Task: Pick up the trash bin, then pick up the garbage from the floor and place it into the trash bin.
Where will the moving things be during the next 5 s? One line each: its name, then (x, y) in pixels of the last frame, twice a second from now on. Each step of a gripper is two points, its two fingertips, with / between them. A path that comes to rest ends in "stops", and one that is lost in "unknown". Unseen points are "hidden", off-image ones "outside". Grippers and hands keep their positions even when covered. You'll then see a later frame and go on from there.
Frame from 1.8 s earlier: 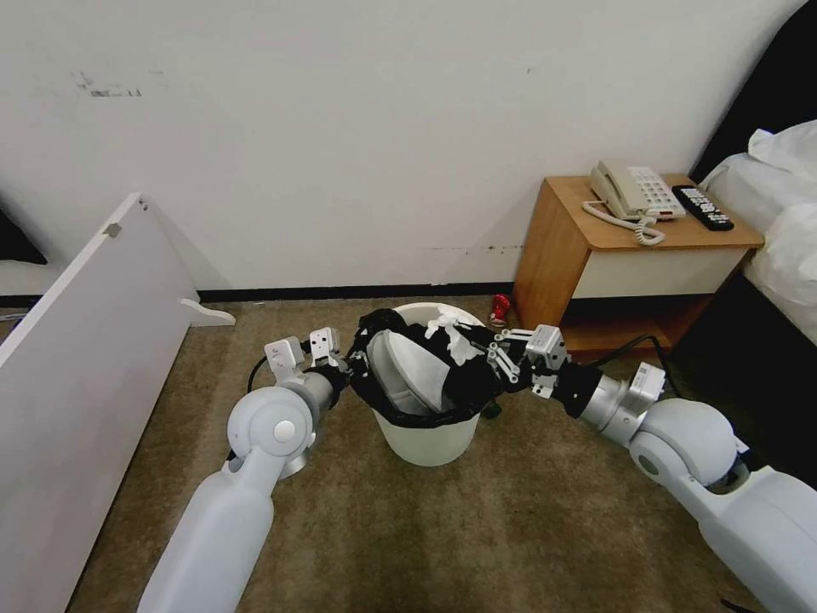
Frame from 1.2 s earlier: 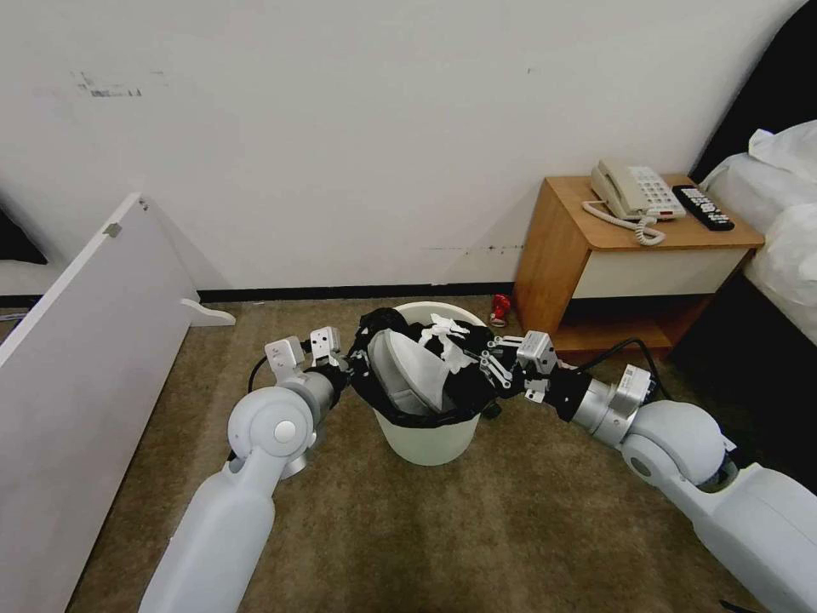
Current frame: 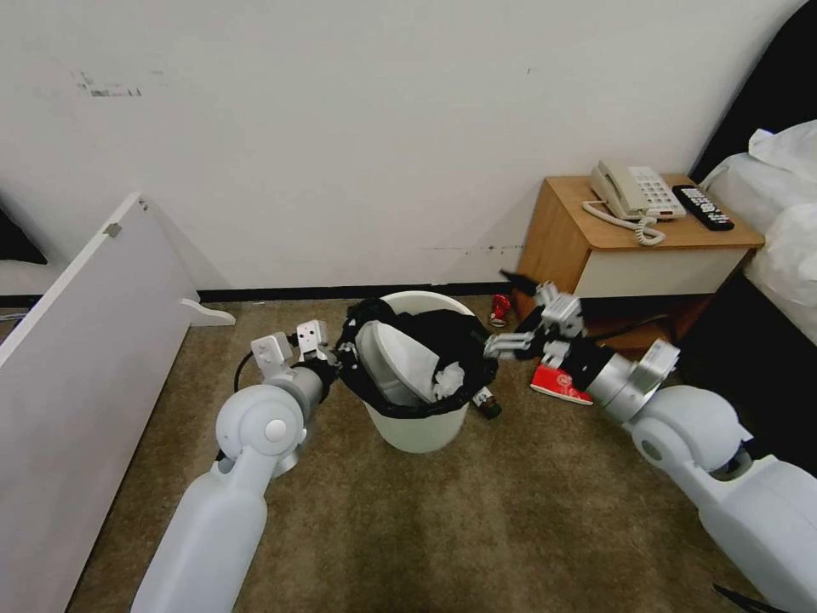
white trash bin with black liner: (415, 368) (394, 345) (378, 319) (365, 300) stops
crumpled white tissue: (448, 379) (425, 360) (408, 338) (396, 320) stops
robot's left gripper: (354, 342)/(356, 342) (329, 322)/(331, 322) (309, 297)/(311, 296) (290, 283)/(293, 282) stops
robot's right gripper: (507, 272)/(463, 314) (618, 222)/(554, 238) (680, 208)/(606, 214) (714, 202)/(631, 209) (687, 231)/(611, 236) (672, 279)/(602, 281) (652, 313)/(590, 310) (644, 323)/(584, 321) (642, 321)/(582, 318) stops

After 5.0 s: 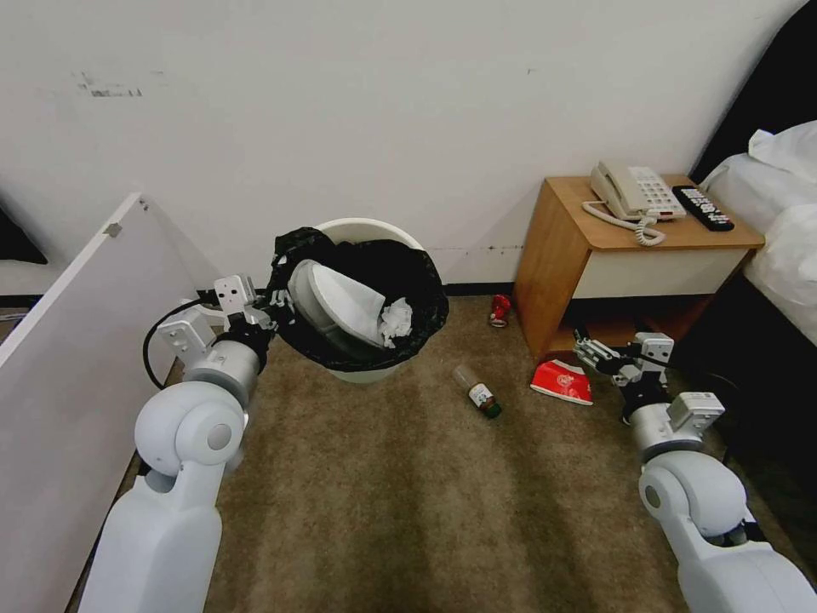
robot's right gripper: (636, 320)/(578, 318) (636, 318)/(578, 316) (634, 319)/(576, 317) (634, 318)/(576, 316) (634, 318)/(576, 316) (634, 318)/(575, 316) (632, 316)/(574, 315) (631, 316)/(573, 314) (628, 312)/(570, 311) (633, 311)/(575, 310) (653, 325)/(590, 326)

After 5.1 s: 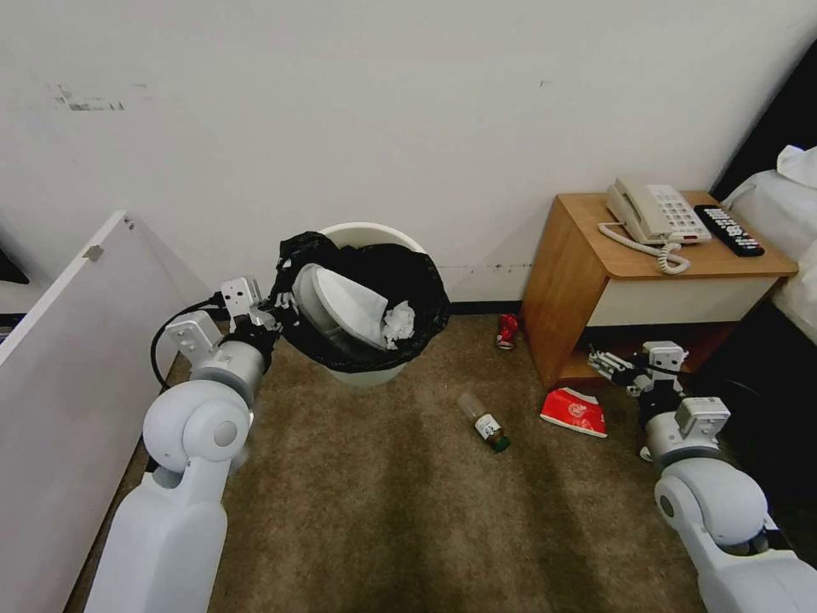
robot's right gripper: (655, 331)/(592, 333) (660, 357)/(598, 360) (667, 379)/(607, 379) (679, 395)/(621, 389) (687, 415)/(632, 402) (687, 422)/(634, 407) (684, 431)/(634, 413) (683, 445)/(635, 425) (667, 456)/(622, 435) stops

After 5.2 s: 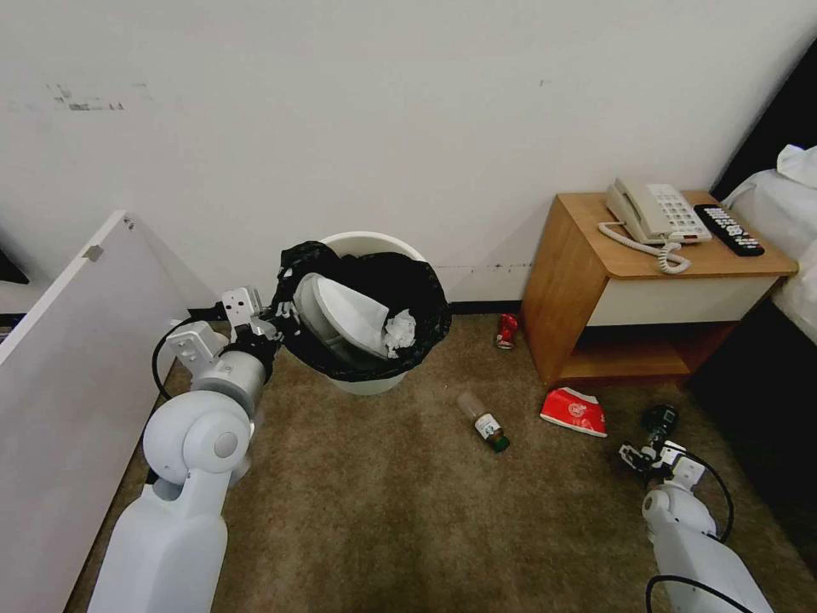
white trash bin with black liner: (365, 312) (364, 312) (365, 312) (366, 313) (366, 313) (366, 313) (365, 316) (366, 315) (367, 313) (366, 318) (364, 329)
clear water bottle with green label: (656, 430) (656, 430) (656, 430) (656, 430) (656, 430) (656, 430) (654, 424) (660, 421) (697, 425) (742, 405) (749, 363)
robot's right gripper: (674, 465)/(630, 442) (671, 465)/(628, 442) (661, 462)/(619, 439) (664, 464)/(622, 441) (667, 460)/(626, 436) (660, 458)/(631, 442) (650, 449)/(638, 442) (652, 446)/(640, 440) (698, 463)/(685, 456) (750, 450)/(733, 445) (757, 396)/(739, 393)

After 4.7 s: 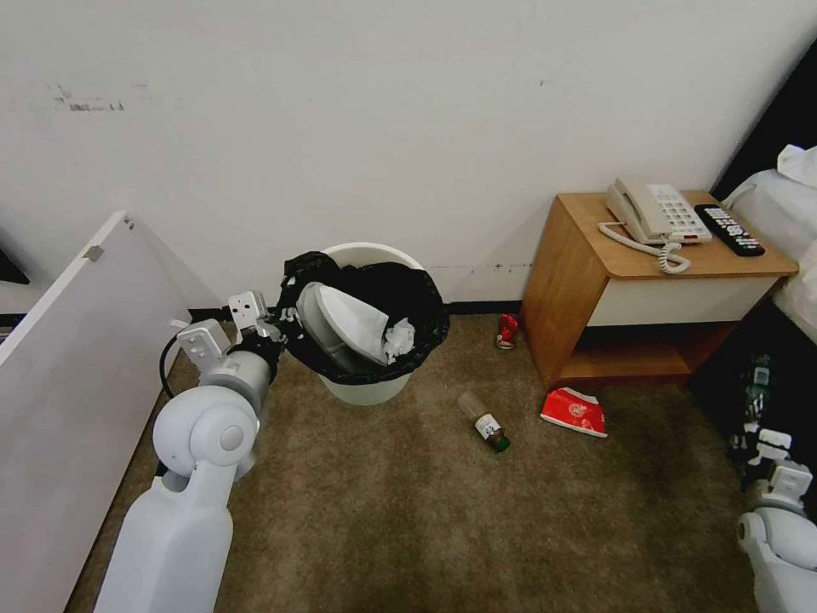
white trash bin with black liner: (365, 322) (364, 333) (365, 350) (379, 360) (394, 366) (406, 370) (418, 376) (431, 379) (445, 381) (459, 384) (462, 384)
crumpled white tissue: (400, 338) (397, 349) (398, 365) (412, 376) (427, 383) (436, 387) (447, 394) (461, 399) (476, 403) (491, 407) (490, 411)
clear water bottle with green label: (757, 391) (743, 345) (729, 298) (678, 251) (586, 233) (512, 252) (480, 288) (470, 302) (466, 310) (462, 319) (506, 392)
robot's left gripper: (294, 302)/(297, 301) (295, 313)/(298, 312) (298, 326)/(301, 325) (315, 335)/(318, 334) (329, 337)/(332, 337) (340, 339)/(342, 338) (353, 342)/(356, 342) (379, 352)/(381, 352) (401, 348)/(403, 348) stops
robot's right gripper: (761, 429)/(743, 425) (748, 384)/(729, 382) (736, 340)/(715, 340) (691, 295)/(670, 299) (605, 280)/(587, 289) (544, 292)/(530, 304) (519, 319)/(507, 333) (501, 346)/(491, 361) (502, 349)/(492, 364) (501, 349)/(491, 365) (516, 329)/(485, 376)

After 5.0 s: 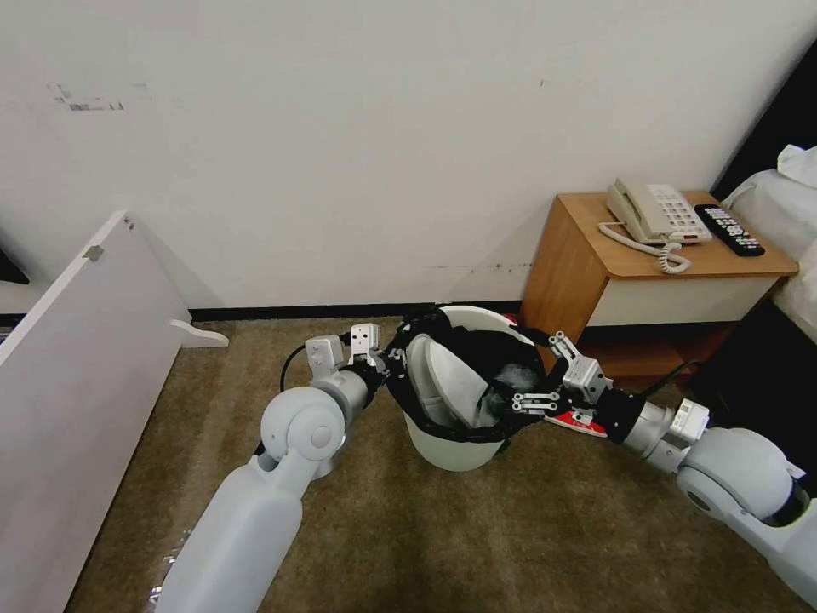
white trash bin with black liner: (462, 384) (461, 384) (443, 367) (419, 350) (407, 342) stops
clear water bottle with green label: (506, 392) (488, 388) (468, 372) (443, 358) (431, 351) stops
robot's left gripper: (405, 347)/(407, 347) (402, 348)/(404, 348) (387, 337)/(389, 337) (352, 321)/(354, 321) (340, 315)/(342, 315) stops
robot's right gripper: (516, 329)/(485, 376) (522, 323)/(485, 377) (565, 257)/(513, 306) (651, 196)/(579, 223) (677, 208)/(601, 224) (672, 209)/(597, 225) (668, 209)/(595, 227) stops

